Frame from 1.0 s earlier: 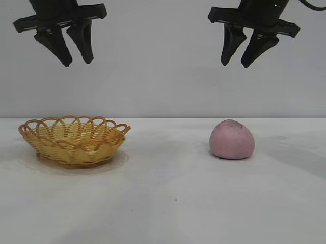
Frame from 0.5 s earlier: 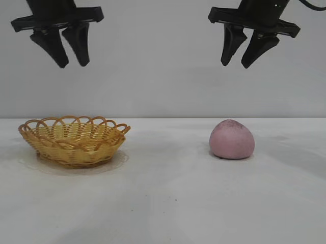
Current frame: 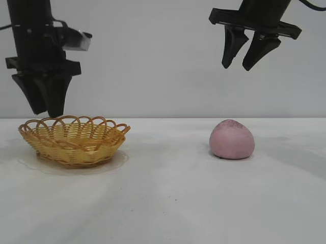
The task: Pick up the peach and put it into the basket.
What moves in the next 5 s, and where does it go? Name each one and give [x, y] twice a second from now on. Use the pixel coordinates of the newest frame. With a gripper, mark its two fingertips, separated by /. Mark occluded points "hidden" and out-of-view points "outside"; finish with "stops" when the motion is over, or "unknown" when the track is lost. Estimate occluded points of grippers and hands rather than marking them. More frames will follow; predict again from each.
yellow wicker basket: [74, 141] [80, 140] [131, 137] [129, 144] stops
pink peach: [232, 140] [232, 140] [232, 140] [232, 140] [232, 140] [232, 140] [232, 140] [232, 140] [232, 140] [231, 140] [227, 119]
left gripper: [38, 114]/[56, 117] [38, 129]/[53, 136] [77, 137]/[87, 133] [69, 148]/[82, 140] [57, 142]/[95, 126] [10, 123]/[19, 121] outside outside outside outside outside
right gripper: [225, 68]/[247, 71] [226, 70]/[248, 72] [227, 72]/[249, 74] [227, 71]/[249, 73] [227, 71]/[249, 73] [227, 72]/[249, 74] [228, 73]/[250, 75] [226, 73]/[248, 76] [219, 74]/[241, 77] [224, 112]/[246, 117] [222, 109]/[236, 105]

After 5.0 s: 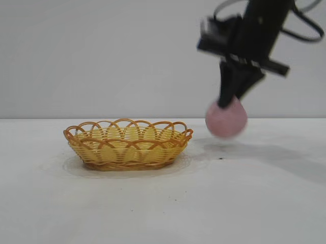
pink peach: [226, 117] [135, 104] [129, 138] [132, 137] stops
right gripper: [222, 107]/[234, 103] [135, 92]/[148, 88] [122, 129]/[139, 127] [150, 54]/[172, 59] [304, 89]/[325, 88] outside outside outside outside outside outside

